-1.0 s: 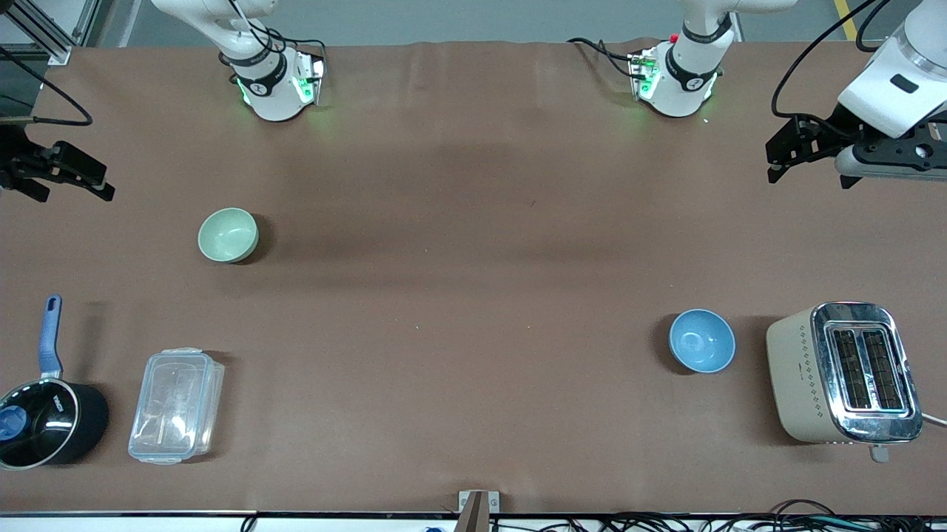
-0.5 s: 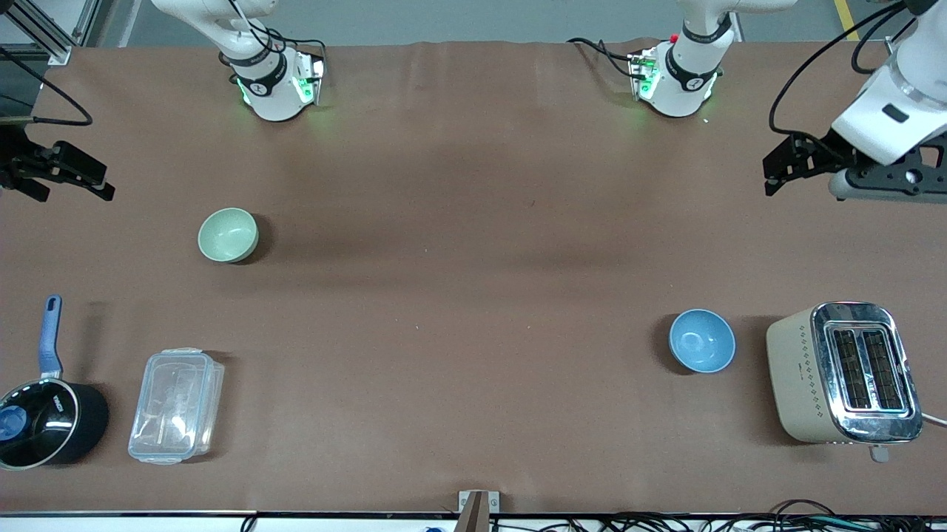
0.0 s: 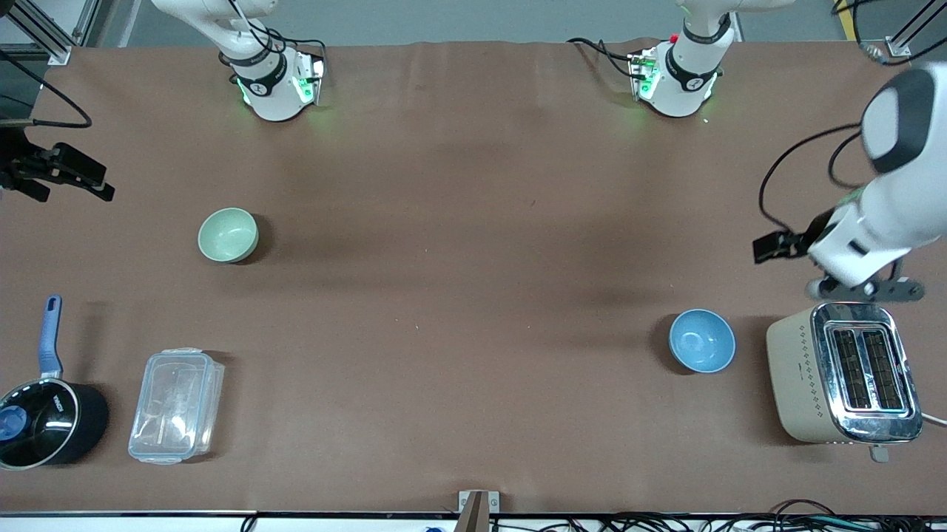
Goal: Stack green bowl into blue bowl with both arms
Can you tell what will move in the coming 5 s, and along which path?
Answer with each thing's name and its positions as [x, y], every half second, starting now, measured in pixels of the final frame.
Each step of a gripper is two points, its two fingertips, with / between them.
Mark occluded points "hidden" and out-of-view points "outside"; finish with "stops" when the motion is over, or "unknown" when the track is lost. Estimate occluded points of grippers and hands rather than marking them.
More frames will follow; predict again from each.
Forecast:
green bowl: [228, 235] [228, 235] [228, 235] [228, 235] [228, 235] [228, 235] [230, 227] [298, 226] [366, 225] [431, 247] [452, 255]
blue bowl: [701, 341] [701, 341] [701, 341] [701, 341] [692, 332] [642, 338] [542, 303] [499, 285] [457, 267] stops
robot's left gripper: [756, 260]/[810, 262] [719, 317]/[763, 317] [715, 322]/[745, 323] [712, 325]/[732, 325] [712, 331]/[720, 331] [674, 342]/[676, 342] [567, 298]/[570, 298] [491, 264]/[493, 264] [479, 264]/[486, 263] [495, 297]/[530, 290] [608, 328]/[657, 324]
robot's right gripper: [50, 196]/[110, 196] [50, 201]/[108, 202] [68, 221]/[114, 222] [133, 225]/[165, 224] [178, 230]/[206, 229] [200, 231]/[211, 231] [204, 225]/[205, 225] [242, 208]/[244, 208] [345, 217]/[346, 217] [411, 239]/[413, 240] [431, 246]/[433, 246]

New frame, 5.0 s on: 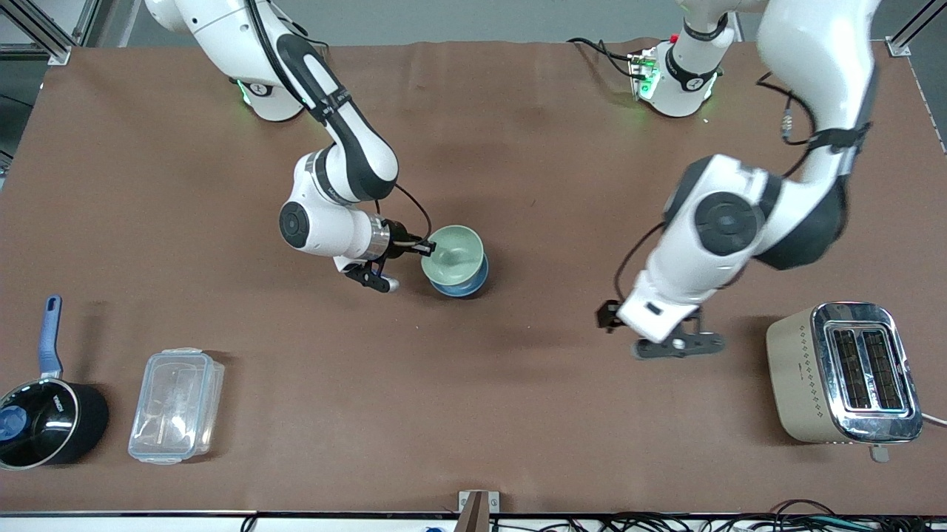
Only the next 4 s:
robot's left gripper: [611, 328]/[660, 324] [712, 299]/[773, 302] [762, 231]/[826, 235] [770, 186]/[834, 188] stops
robot's right gripper: [431, 246]/[433, 247] [436, 246]/[437, 247] [433, 250]/[435, 251] [432, 248]/[444, 252] [397, 263]/[426, 274] [281, 280]/[308, 292] [190, 262]/[216, 273] [74, 226]/[117, 236] [30, 187]/[87, 191]

